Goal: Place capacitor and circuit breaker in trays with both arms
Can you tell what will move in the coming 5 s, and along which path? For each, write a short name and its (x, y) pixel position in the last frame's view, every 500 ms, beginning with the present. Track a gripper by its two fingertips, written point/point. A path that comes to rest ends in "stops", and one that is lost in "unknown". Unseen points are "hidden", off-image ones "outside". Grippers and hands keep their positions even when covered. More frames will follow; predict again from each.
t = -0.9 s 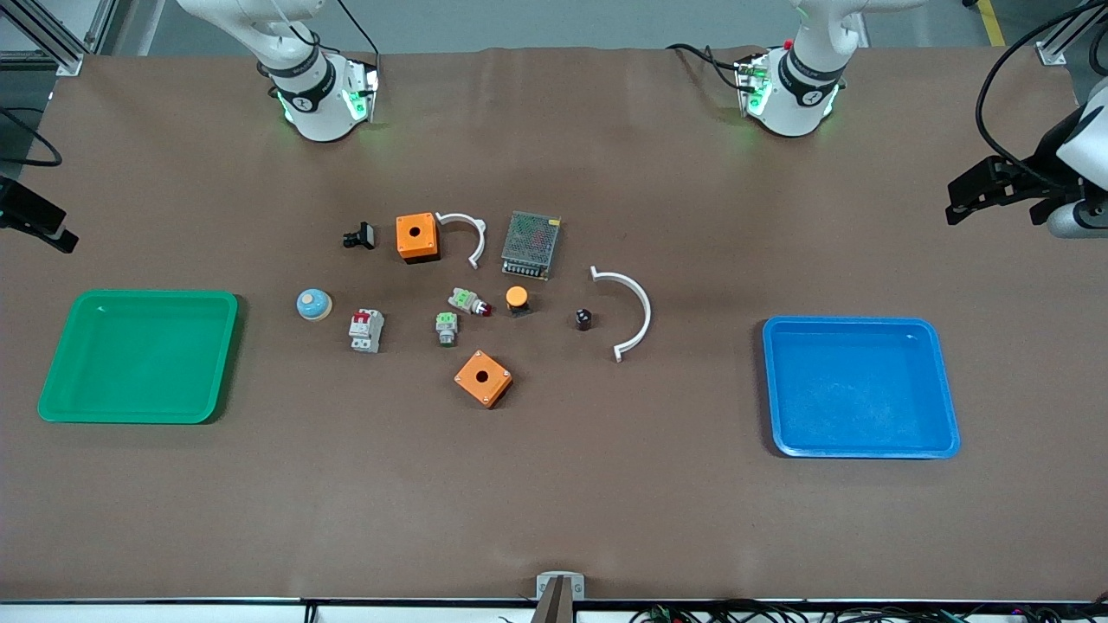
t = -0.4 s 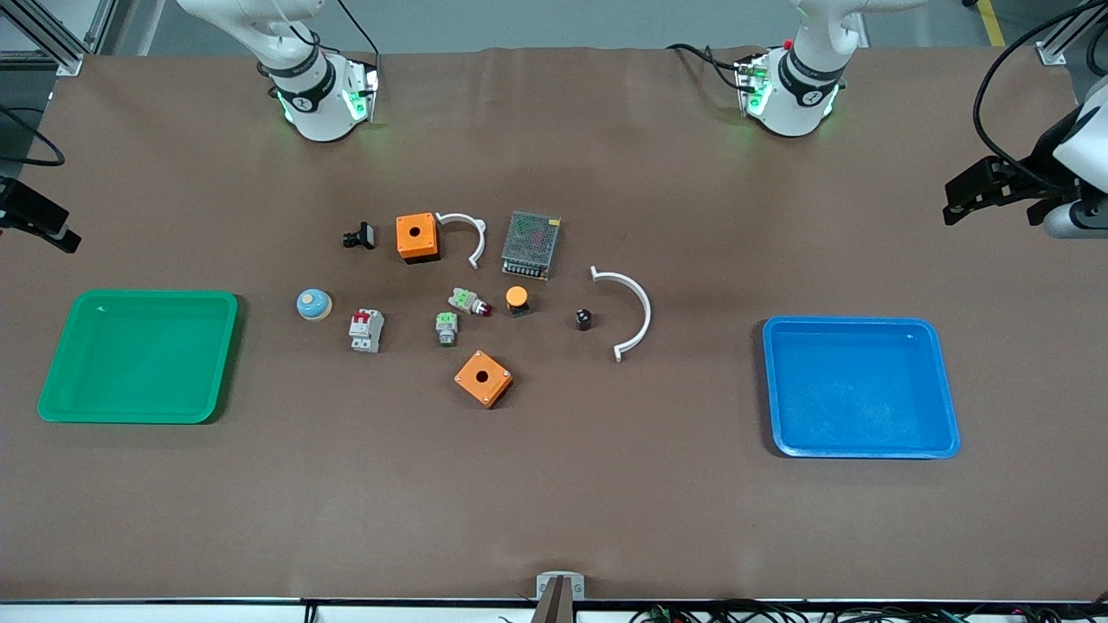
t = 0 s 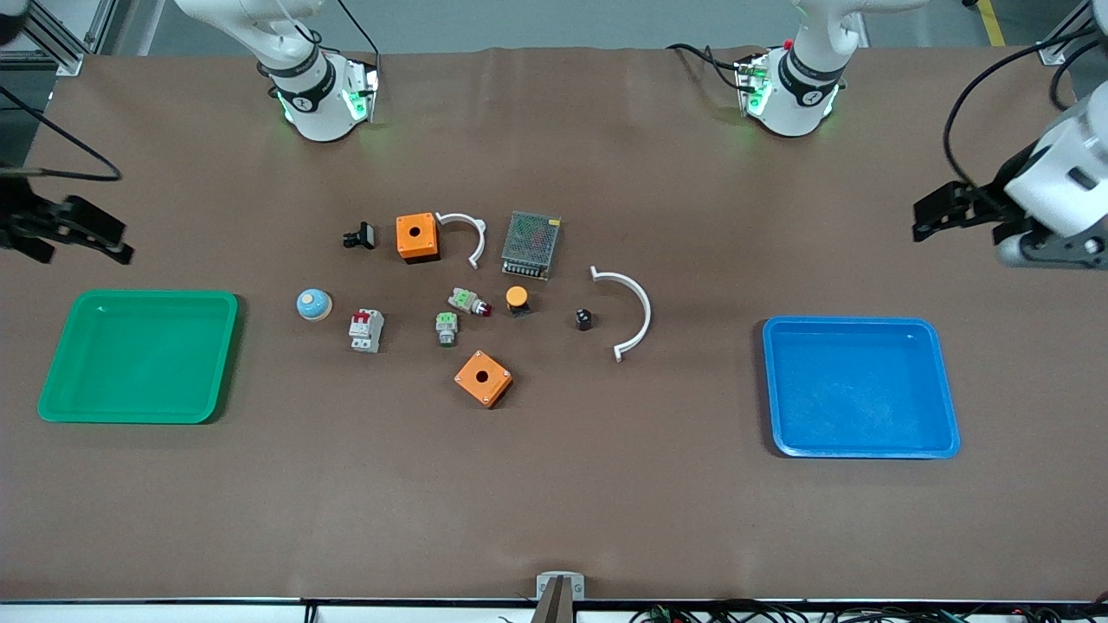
white and red circuit breaker: (365, 331) (365, 331) (365, 331) (365, 331) (365, 331) (365, 331) (365, 331) (365, 331) (358, 332) (303, 337) (229, 343)
robot's left gripper: (916, 237)/(989, 240) (806, 297)/(871, 303) (700, 317)/(757, 315) (619, 319)/(667, 309) (581, 323)/(620, 308) (575, 326)/(605, 314) (572, 325)/(600, 315) (570, 325)/(596, 316) (573, 323)/(588, 317) (578, 338)/(593, 332) (655, 362)/(671, 354)
robot's right gripper: (57, 257)/(129, 258) (154, 294)/(221, 288) (257, 311)/(314, 307) (302, 324)/(351, 322) (323, 326)/(369, 326) (333, 326)/(379, 327) (330, 328)/(375, 329) (342, 329)/(372, 330) (349, 331)/(368, 331) (273, 335)/(294, 336) (111, 340)/(133, 341)

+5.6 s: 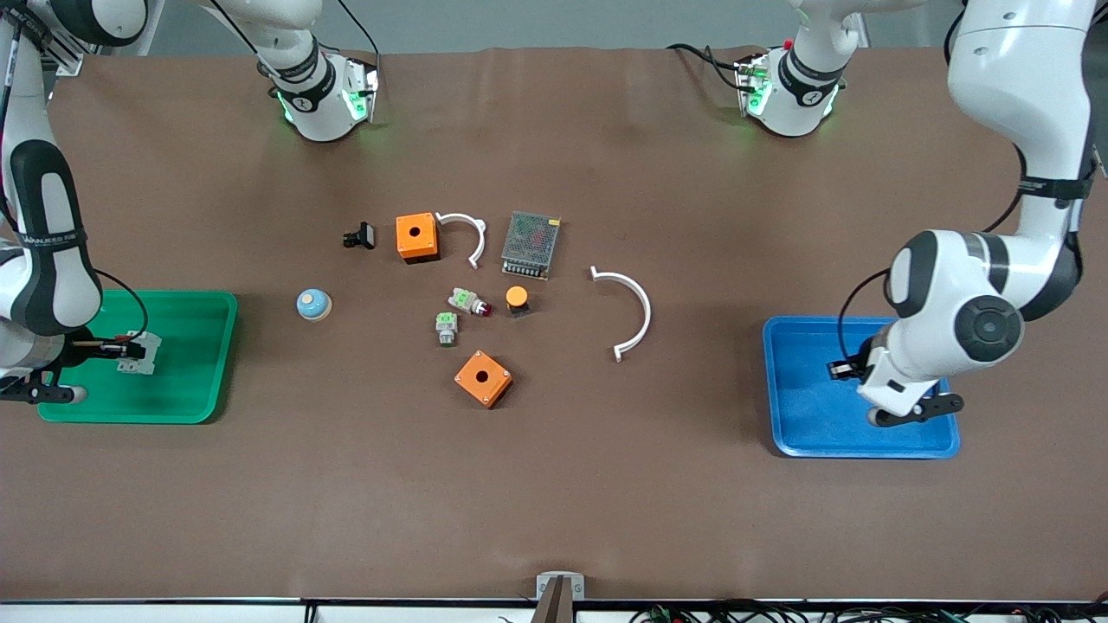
small black capacitor: (838, 369) (869, 375) (888, 379) (898, 384) stops
robot's left gripper: (835, 372)/(853, 368) (872, 383)/(890, 381) (888, 386)/(905, 386) (896, 385)/(914, 387) (885, 395)/(931, 399) (910, 388)/(966, 388) (950, 325)/(1019, 327) (949, 261)/(1027, 265) (952, 201)/(1032, 201) (962, 194)/(1040, 192) (945, 196)/(1022, 196)
robot's right gripper: (120, 352)/(140, 353) (128, 348)/(147, 349) (104, 348)/(141, 347) (57, 311)/(113, 312) (78, 272)/(140, 275) (41, 254)/(109, 257) (20, 254)/(91, 256) (5, 254)/(81, 255) outside/(75, 254) outside/(70, 253) outside/(63, 252)

